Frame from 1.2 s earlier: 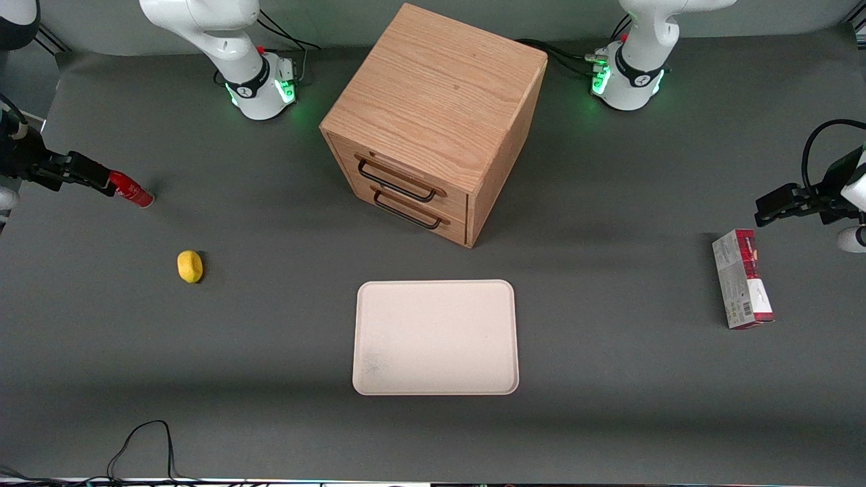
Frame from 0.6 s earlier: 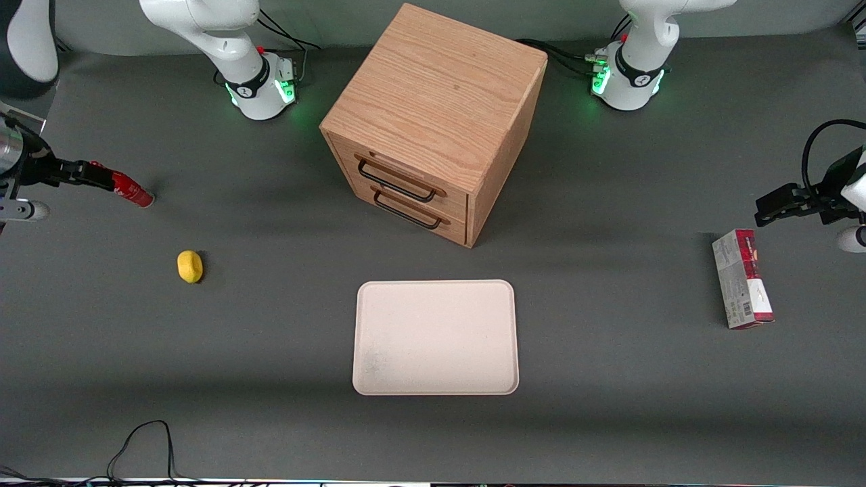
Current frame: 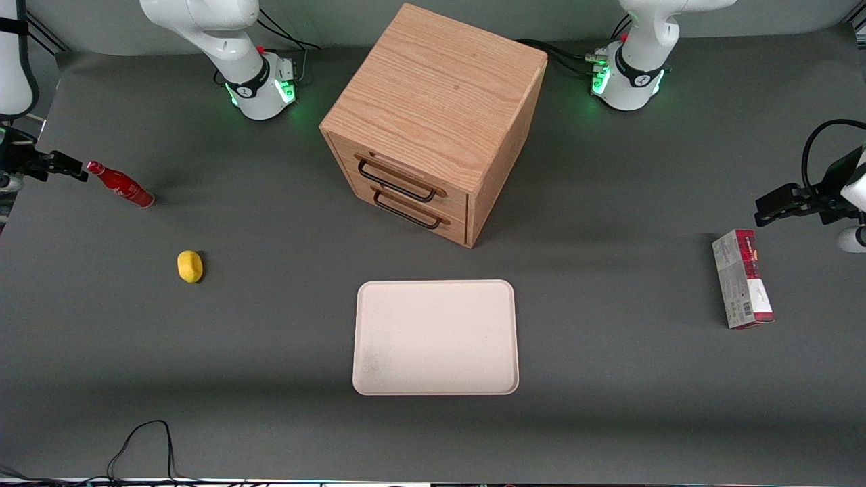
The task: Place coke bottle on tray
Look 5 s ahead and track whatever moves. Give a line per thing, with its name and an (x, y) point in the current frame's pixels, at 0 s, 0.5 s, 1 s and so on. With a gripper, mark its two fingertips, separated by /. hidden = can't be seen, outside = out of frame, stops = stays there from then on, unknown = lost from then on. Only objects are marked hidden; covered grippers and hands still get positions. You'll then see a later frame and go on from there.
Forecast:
red coke bottle: (122, 185) (122, 185) (122, 185) (111, 194) (97, 206) (134, 232) (237, 278) (318, 323) (369, 354) stops
left gripper: (85, 179)/(85, 168) (102, 176)/(107, 165) (102, 173)/(109, 165) (89, 184)/(96, 175) (74, 198)/(80, 189) (110, 224)/(116, 214) (215, 268)/(222, 256) (304, 315)/(314, 303) (361, 349)/(373, 337) (367, 360)/(377, 347) (363, 357)/(371, 344)

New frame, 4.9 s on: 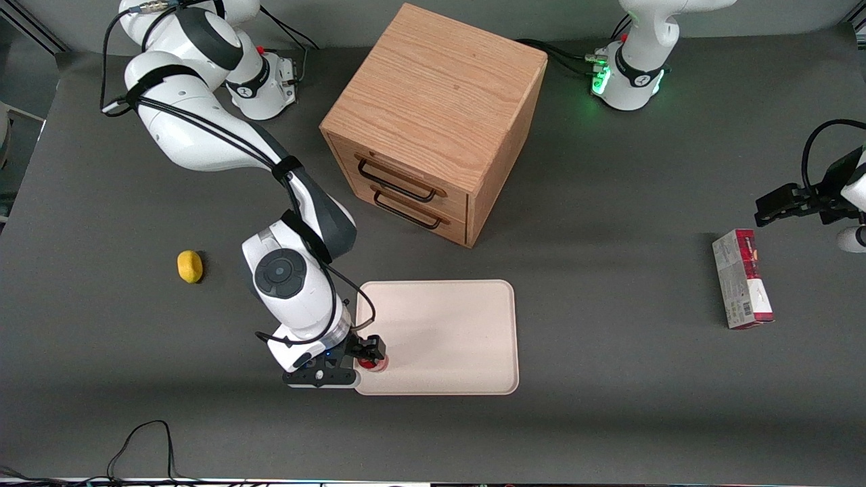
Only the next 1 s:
left gripper: (374, 364)/(382, 350) (335, 340)/(343, 326) (191, 251)/(193, 235)

